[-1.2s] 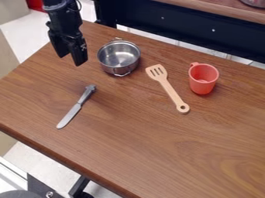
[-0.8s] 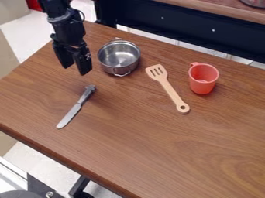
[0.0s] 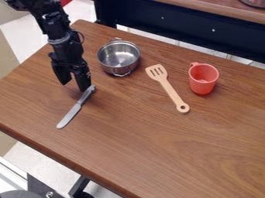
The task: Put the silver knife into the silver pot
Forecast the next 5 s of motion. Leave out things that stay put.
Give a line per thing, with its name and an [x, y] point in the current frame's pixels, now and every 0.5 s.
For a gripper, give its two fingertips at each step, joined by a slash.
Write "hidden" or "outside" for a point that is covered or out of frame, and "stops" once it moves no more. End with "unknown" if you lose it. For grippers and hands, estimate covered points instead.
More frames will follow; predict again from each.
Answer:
silver knife: [77, 106] [77, 106] [77, 106] [76, 106] [75, 106] [71, 102] [68, 82] [85, 72] [102, 62] [109, 59] [111, 61]
black robot gripper: [64, 84]/[83, 91] [71, 88]/[89, 95] [73, 91]/[87, 97] [75, 95]/[85, 98] [76, 98]/[83, 100] [76, 95]/[81, 97] [72, 74]/[78, 76] [88, 64]/[94, 65] [104, 55]/[109, 55] [110, 52]/[116, 52] [108, 53]/[122, 53]

